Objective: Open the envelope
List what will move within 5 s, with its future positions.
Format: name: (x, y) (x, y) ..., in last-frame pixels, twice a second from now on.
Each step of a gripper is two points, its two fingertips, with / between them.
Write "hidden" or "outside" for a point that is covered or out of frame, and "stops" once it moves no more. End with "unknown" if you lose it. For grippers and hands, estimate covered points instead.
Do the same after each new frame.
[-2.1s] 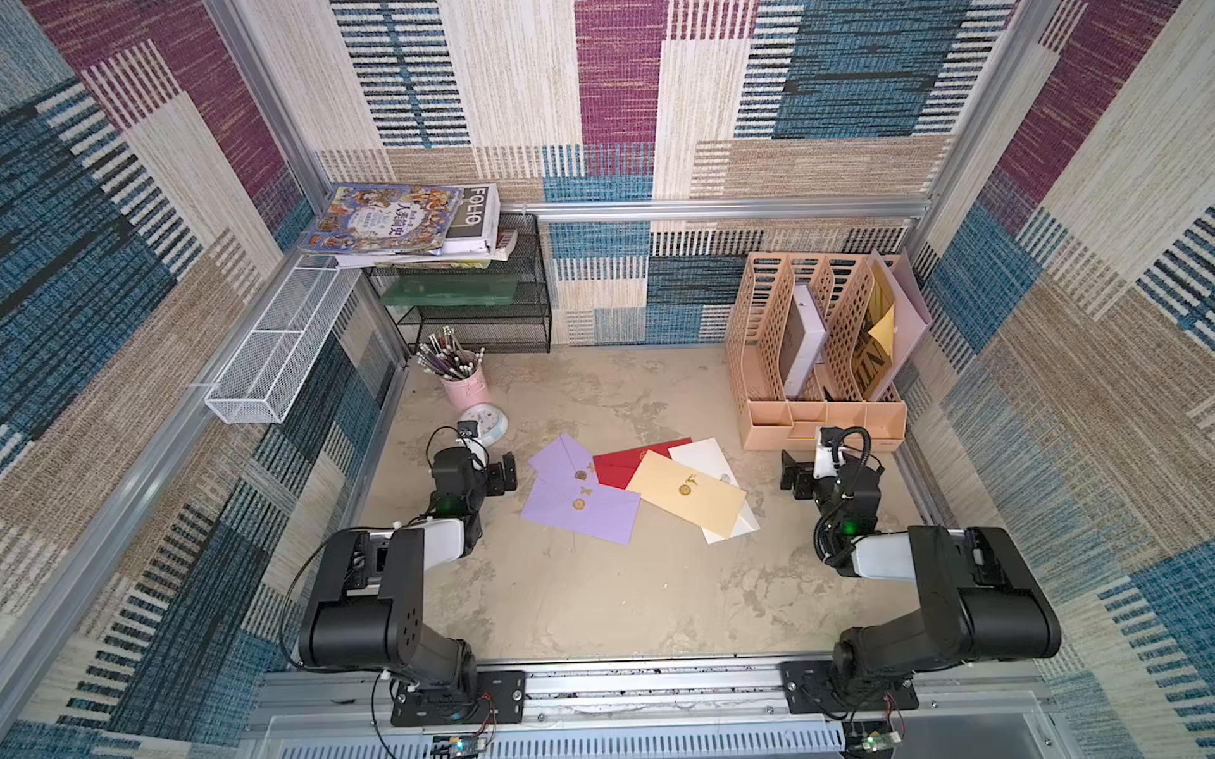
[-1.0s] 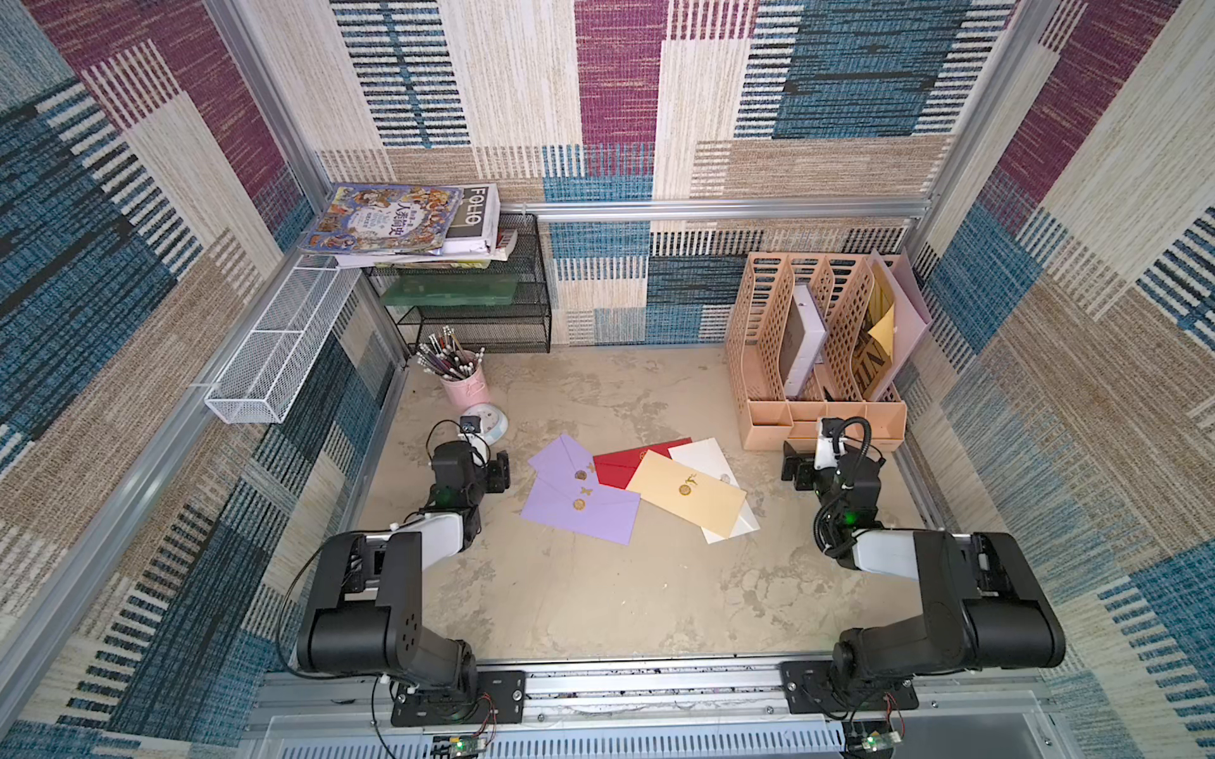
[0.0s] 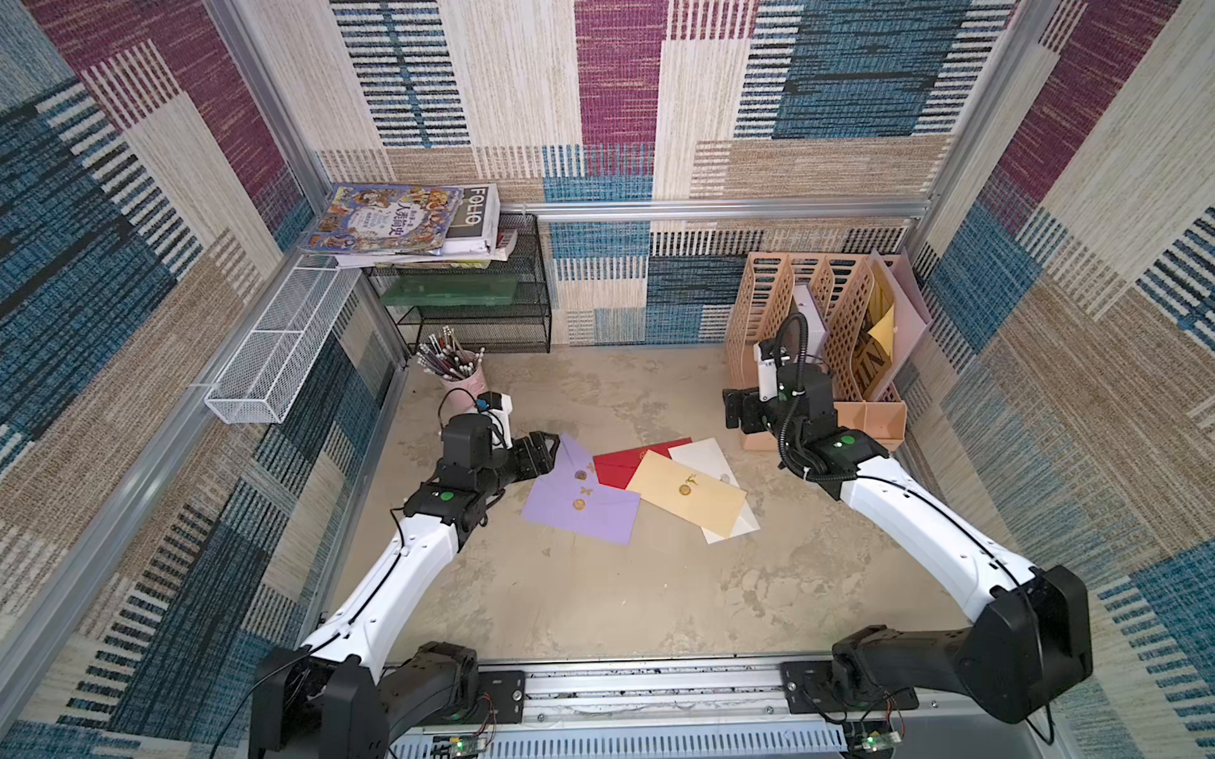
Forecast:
red envelope: (644, 465) (644, 465) (644, 465) (644, 465) (644, 465) (644, 465) (643, 473) (642, 480) (642, 486) stops
yellow envelope with seal: (685, 493) (685, 493) (685, 493) (685, 493) (685, 493) (685, 493) (688, 499) (690, 505) (691, 513) stops
white envelope with seal: (714, 491) (714, 491) (714, 491) (714, 491) (714, 491) (714, 491) (716, 497) (717, 502) (718, 509) stops
robot's left gripper: (526, 446)/(558, 438) (545, 494)/(570, 479) (550, 534)/(573, 512) (553, 526)/(573, 503) (552, 525)/(573, 502) (550, 533)/(572, 509) (551, 536)/(573, 512) (555, 523)/(577, 501) (561, 514)/(583, 493) (563, 513)/(584, 492) (549, 513)/(573, 492)
robot's right gripper: (726, 391)/(774, 384) (673, 412)/(713, 400) (621, 444)/(649, 431) (601, 473)/(623, 459) (598, 475)/(619, 462) (599, 478)/(620, 466) (601, 485)/(621, 474) (603, 503)/(621, 490) (600, 510)/(617, 499) (598, 506)/(606, 501) (599, 503)/(600, 503)

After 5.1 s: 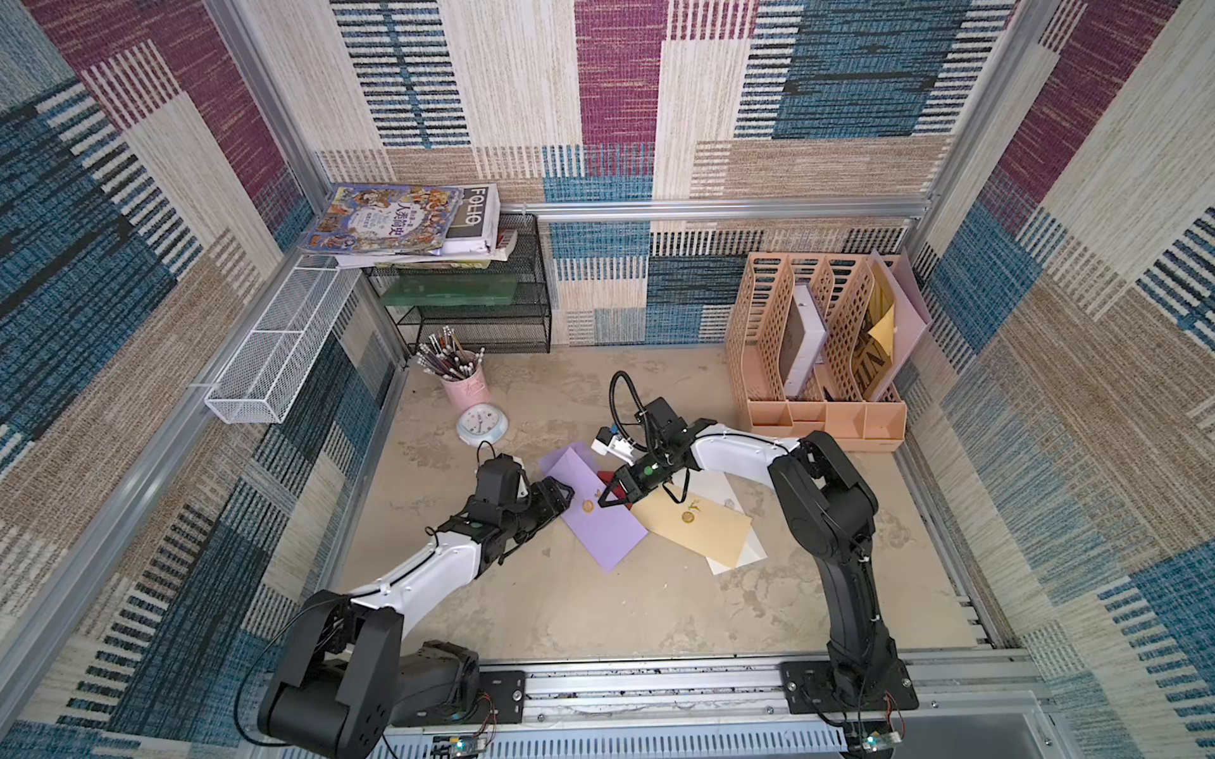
lilac envelope with seal: (596, 509) (584, 488) (579, 459) (598, 448) (605, 444) (595, 451) (589, 447) (590, 448) (587, 454) (578, 454) (568, 455)
robot's left gripper: (548, 512)/(572, 491) (527, 483)/(556, 479) (523, 476)/(551, 477) (560, 447)/(572, 450) (561, 440)/(572, 443) (564, 439)/(572, 442) (567, 437)/(569, 437) (567, 437)/(568, 438) (567, 439)/(567, 439) (563, 442)/(563, 442) (553, 435)/(553, 435)
robot's right gripper: (599, 503)/(599, 503) (594, 482)/(594, 482) (593, 454)/(593, 454) (611, 446)/(611, 446) (619, 444)/(619, 444) (611, 449)/(611, 449) (606, 445)/(606, 445) (605, 449)/(605, 449) (604, 452)/(604, 451) (599, 450)/(602, 444) (578, 463)/(605, 440)

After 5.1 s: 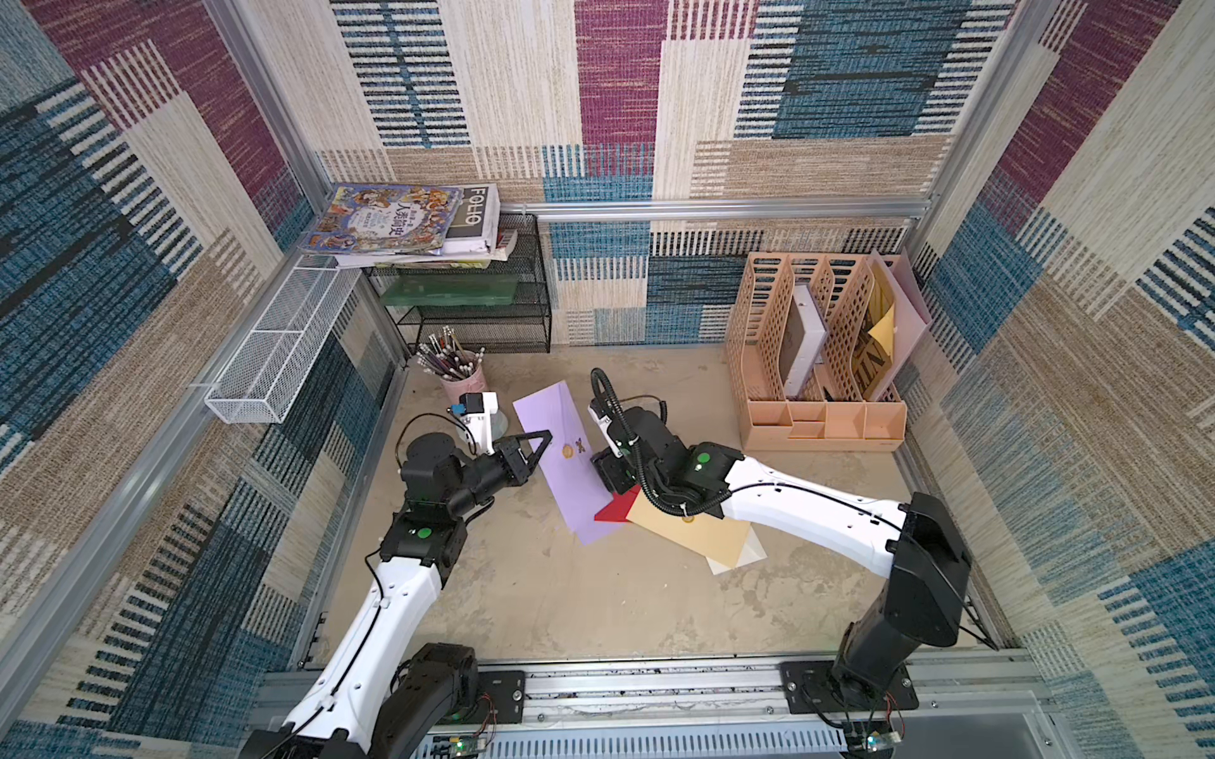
robot's right gripper: (593, 458)/(623, 436) (604, 446)/(640, 426) (573, 465)/(605, 441) (557, 465)/(585, 445) (578, 451)/(601, 436) (590, 442)/(605, 432) (608, 431)/(609, 430) (610, 438)/(611, 438) (611, 430)/(611, 430) (619, 430)/(619, 430) (609, 449)/(610, 448)

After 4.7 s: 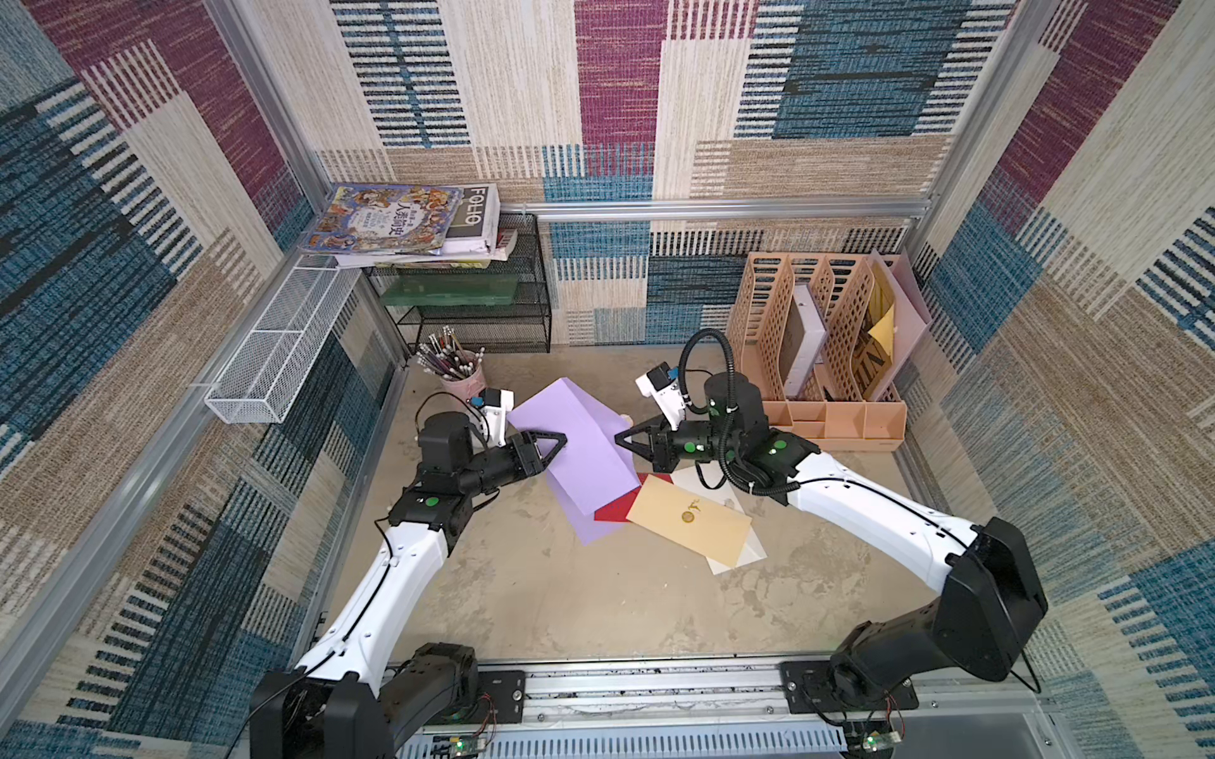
lilac envelope with seal: (577, 442) (587, 446) (590, 452) (587, 453) (579, 433) (594, 389) (583, 353) (589, 389) (607, 403) stops
robot's left gripper: (552, 444)/(565, 438) (547, 444)/(563, 437) (549, 443)/(565, 435) (556, 441)/(570, 432) (545, 436)/(562, 428) (527, 439)/(550, 430) (528, 450)/(550, 442) stops
robot's right gripper: (615, 439)/(615, 439) (607, 451)/(607, 450) (600, 454)/(600, 454) (592, 454)/(592, 454) (609, 430)/(609, 430) (620, 386)/(620, 386) (604, 348)/(604, 348) (611, 381)/(611, 381) (632, 398)/(633, 398) stops

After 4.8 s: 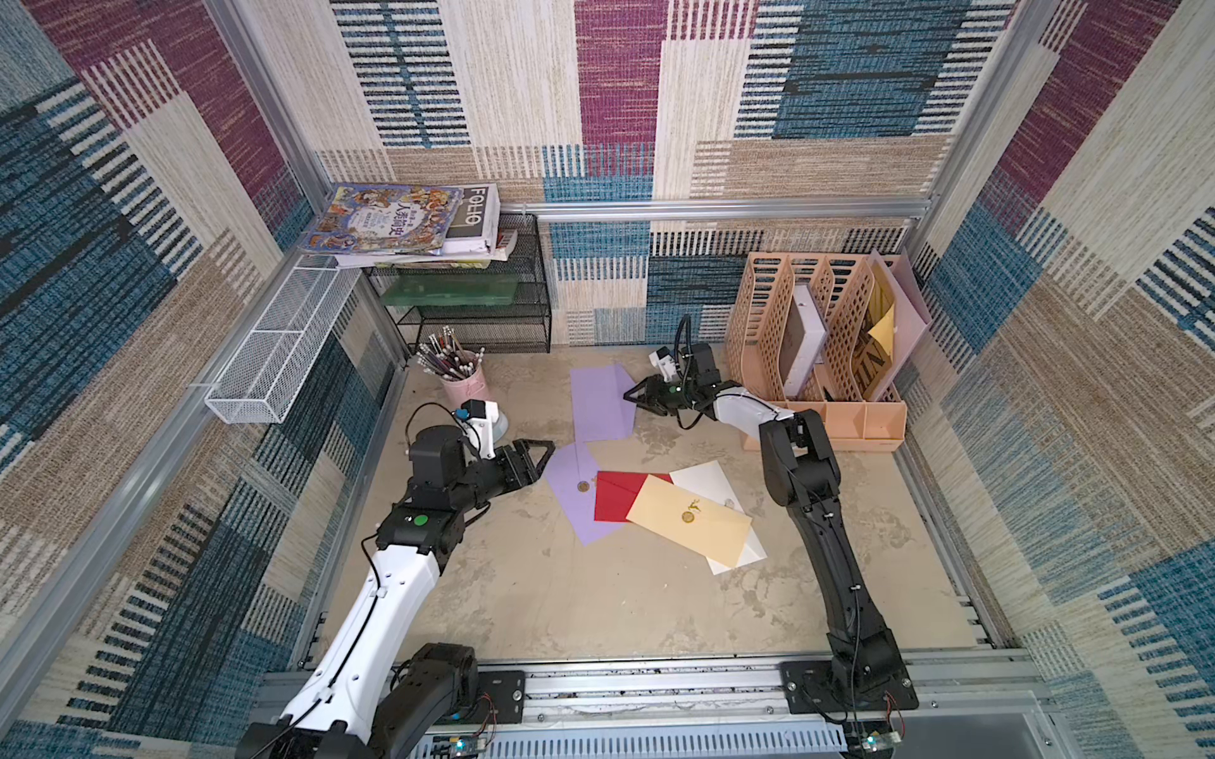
robot's left gripper: (530, 454)/(552, 445) (529, 454)/(552, 445) (535, 459)/(557, 449) (574, 483)/(593, 473) (632, 514)/(649, 501) (647, 512)/(663, 499) stops
robot's right gripper: (624, 395)/(631, 400) (629, 391)/(641, 398) (639, 396)/(655, 399) (681, 453)/(696, 453) (700, 480)/(715, 481) (708, 499)/(723, 502) (714, 504)/(729, 507) (711, 514)/(720, 516) (723, 510)/(735, 514) (726, 523)/(738, 528) (720, 530)/(726, 533)

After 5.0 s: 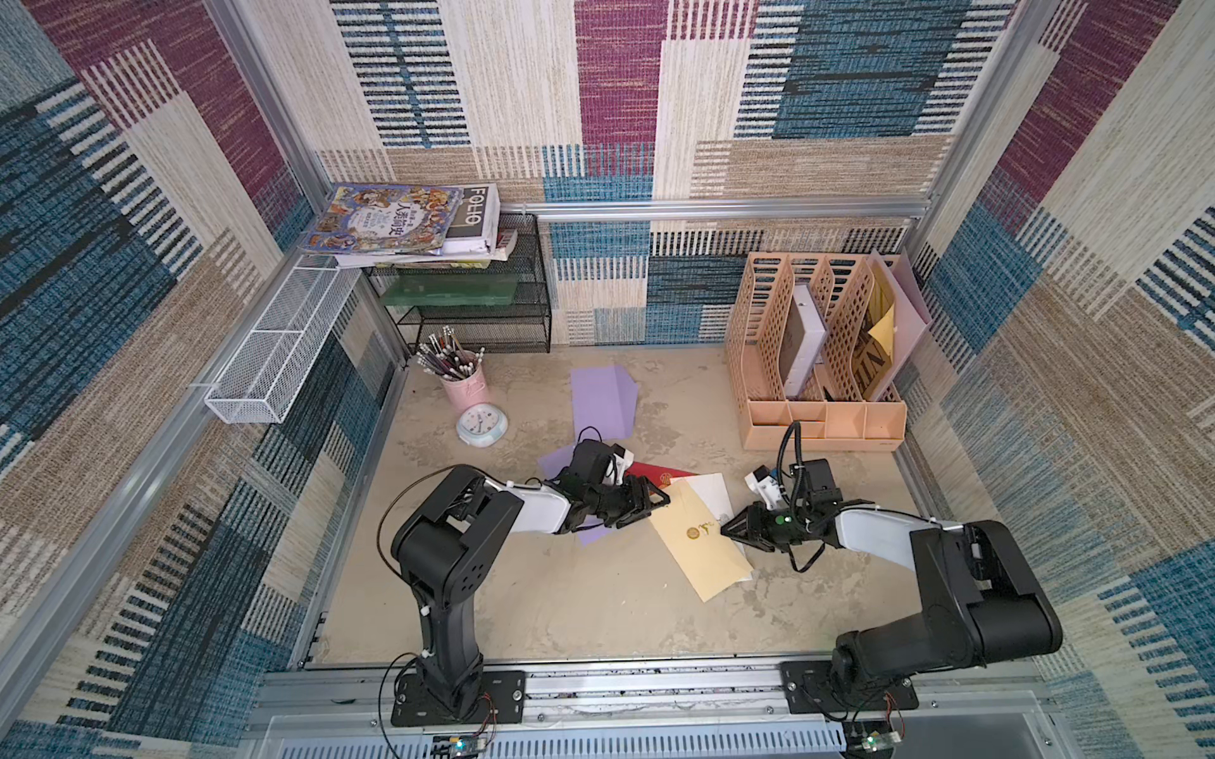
yellow envelope with seal: (699, 539) (699, 541) (696, 533) (684, 491) (659, 439) (634, 429) (623, 436) (624, 457) (631, 465) stops
robot's left gripper: (651, 512)/(669, 501) (654, 509)/(672, 498) (653, 509)/(671, 497) (641, 454)/(661, 454) (594, 450)/(605, 451) (588, 438)/(594, 439) (587, 434)/(592, 435) (591, 440)/(599, 437) (610, 441)/(615, 439) (618, 444)/(618, 443) (619, 446)/(619, 446)
robot's right gripper: (721, 530)/(727, 534) (711, 526)/(715, 530) (704, 527)/(705, 527) (703, 488)/(703, 488) (670, 426)/(670, 426) (655, 416)/(655, 416) (637, 432)/(637, 432) (640, 447)/(640, 447) (649, 460)/(649, 460) (650, 453)/(650, 454) (656, 456)/(672, 456)

